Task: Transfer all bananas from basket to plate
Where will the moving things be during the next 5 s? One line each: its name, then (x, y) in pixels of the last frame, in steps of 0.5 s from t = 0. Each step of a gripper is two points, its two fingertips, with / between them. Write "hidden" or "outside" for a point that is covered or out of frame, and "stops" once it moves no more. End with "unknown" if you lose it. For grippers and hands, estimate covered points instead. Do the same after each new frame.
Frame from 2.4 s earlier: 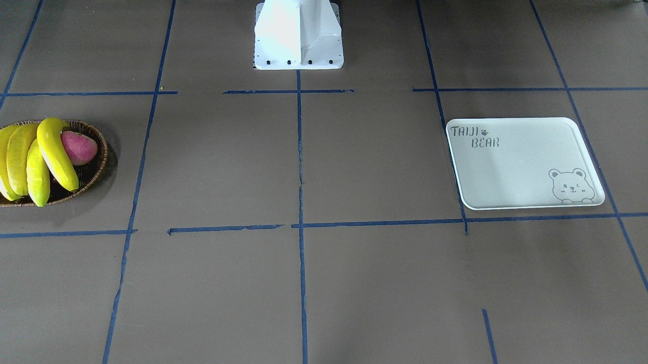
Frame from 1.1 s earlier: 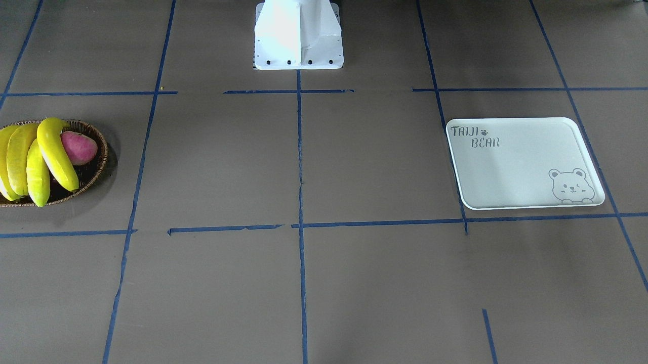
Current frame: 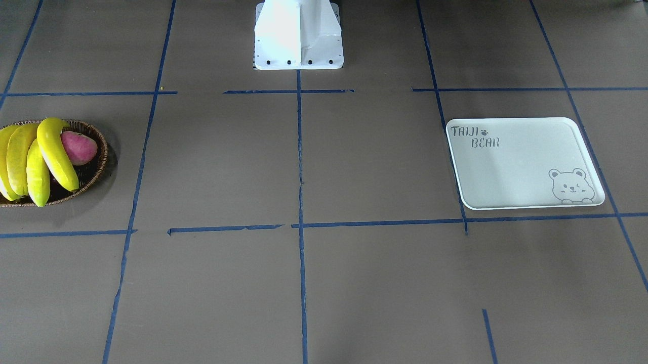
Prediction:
yellow banana: (55, 154) (55, 154) (55, 154) (55, 154) (55, 154) (55, 154) (55, 154) (55, 155) (54, 155) (39, 143) (29, 133)
robot's right gripper: outside outside outside (31, 107)/outside (57, 121)/(20, 134) (65, 127)/(30, 138) (67, 128)/(35, 137) (66, 130)/(36, 139) (60, 132)/(44, 137) (46, 119)/(31, 124) (35, 109)/(19, 114)

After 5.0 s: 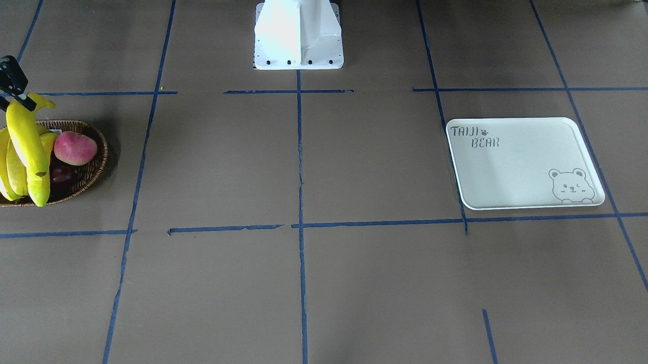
yellow banana: (25, 132) (73, 141) (149, 140) (210, 126) (251, 112) (264, 104) (277, 97) (288, 91) (289, 91) (291, 91) (330, 117)
robot's left gripper: outside outside (594, 155)/(564, 146) (464, 152)/(439, 147) (378, 127)/(354, 124) (328, 113)/(302, 110) (317, 109)/(290, 105) (309, 108)/(280, 105) (297, 106)/(280, 104) (294, 106)/(283, 105) (316, 127)/(305, 128)
robot's right gripper: (34, 109)/(18, 114) (76, 116)/(62, 121) (157, 115)/(143, 120) (224, 101)/(211, 107) (262, 83)/(249, 90) (281, 68)/(268, 77) (283, 66)/(271, 75) (291, 62)/(278, 71) (292, 63)/(279, 72) (297, 52)/(270, 73) (290, 38)/(260, 64)

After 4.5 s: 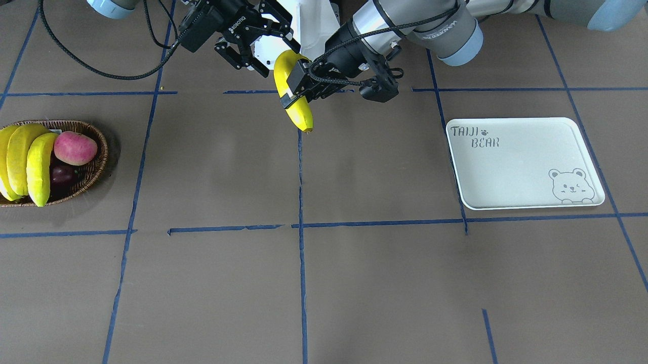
yellow banana: (291, 91) (333, 120) (403, 135) (491, 141) (537, 148) (555, 154) (567, 160) (566, 164) stops
robot's left gripper: (294, 106)/(283, 105) (320, 130)/(309, 131) (424, 157)/(413, 159) (508, 159)/(497, 162) (552, 158)/(541, 162) (576, 164)/(565, 169) (573, 175)/(562, 181) (579, 175)/(559, 183) (576, 164)/(544, 174) (535, 145)/(502, 151) (489, 135)/(457, 134)
robot's right gripper: (297, 51)/(269, 73) (289, 37)/(259, 63) (268, 30)/(239, 56) (257, 43)/(228, 65) (255, 44)/(226, 66) (255, 42)/(226, 65) (255, 42)/(226, 65) (255, 43)/(225, 65) (230, 62)/(200, 80) (168, 92)/(134, 104) (77, 112)/(39, 125)

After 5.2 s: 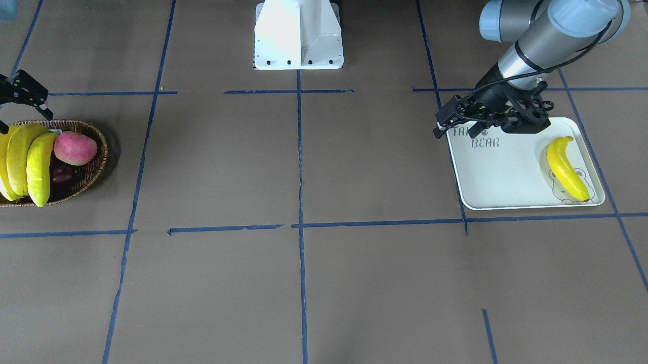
yellow banana: (18, 158) (18, 158) (18, 158) (18, 158) (18, 158) (18, 158) (12, 151) (5, 143) (28, 139) (70, 138) (129, 132)
robot's left gripper: (469, 136)/(437, 135) (458, 136)/(426, 136) (458, 136)/(426, 136) (460, 136)/(428, 137) (462, 136)/(431, 137) (463, 136)/(431, 137) (464, 135)/(433, 137) (464, 135)/(433, 138) (463, 135)/(432, 137) (455, 134)/(424, 136) (402, 126)/(373, 125)
robot's right gripper: (51, 118)/(10, 131) (33, 123)/outside (35, 129)/(3, 135) (36, 130)/(4, 136) (38, 131)/(6, 137) (37, 131)/(7, 137) (32, 133)/(15, 137) (18, 130)/outside outside (32, 110)/(17, 117) (150, 104)/(137, 111)

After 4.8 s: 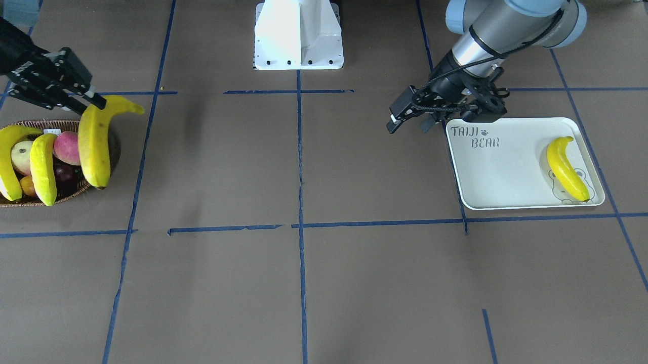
yellow banana: (96, 138) (187, 121) (276, 105) (287, 92) (290, 90) (292, 90) (310, 103) (370, 131) (446, 152) (492, 151) (534, 151)
robot's left gripper: (423, 130)/(392, 130) (372, 114)/(344, 111) (342, 98)/(311, 91) (315, 105)/(282, 99) (303, 105)/(272, 98) (292, 109)/(280, 107) (299, 115)/(288, 113) (371, 156)/(360, 157) (469, 173)/(458, 177) (527, 164)/(516, 169) (543, 168)/(533, 173)
robot's right gripper: (103, 106)/(89, 114) (232, 95)/(219, 103) (279, 73)/(267, 83) (289, 60)/(276, 71) (291, 56)/(278, 67) (297, 53)/(278, 69) (300, 39)/(271, 66) (289, 40)/(259, 67) (253, 70)/(222, 91) (234, 87)/(201, 103) (231, 89)/(198, 105)

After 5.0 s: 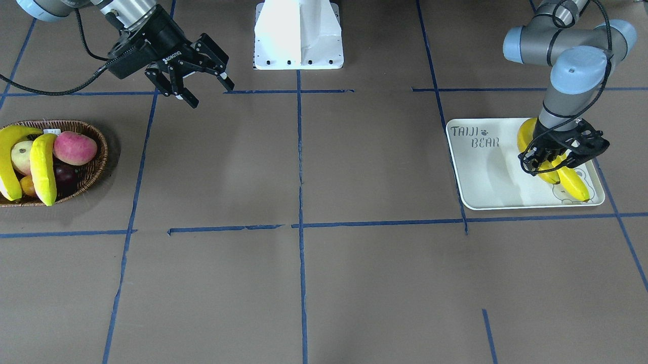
yellow banana: (534, 151) (533, 156) (532, 161) stops
greenish-yellow banana: (43, 169) (43, 169) (43, 169) (43, 169) (43, 169) (43, 169) (43, 169) (39, 164) (31, 154) (23, 145) (18, 139)
robot's left gripper: (543, 167)/(532, 173) (545, 171)/(534, 177) (548, 172)/(526, 182) (555, 159)/(525, 173) (516, 141)/(486, 151) (483, 135)/(453, 145) (480, 135)/(451, 145) (481, 135)/(451, 145) (481, 135)/(451, 145) (480, 134)/(450, 144) (460, 134)/(430, 142)
robot's right gripper: (231, 89)/(199, 105) (230, 89)/(197, 105) (209, 98)/(176, 111) (146, 110)/(110, 120) (79, 112)/(39, 122) (60, 128)/(20, 134) (56, 140)/(17, 144) (56, 148)/(25, 152) (43, 148)/(28, 150) (10, 124)/outside (68, 121)/(55, 127)

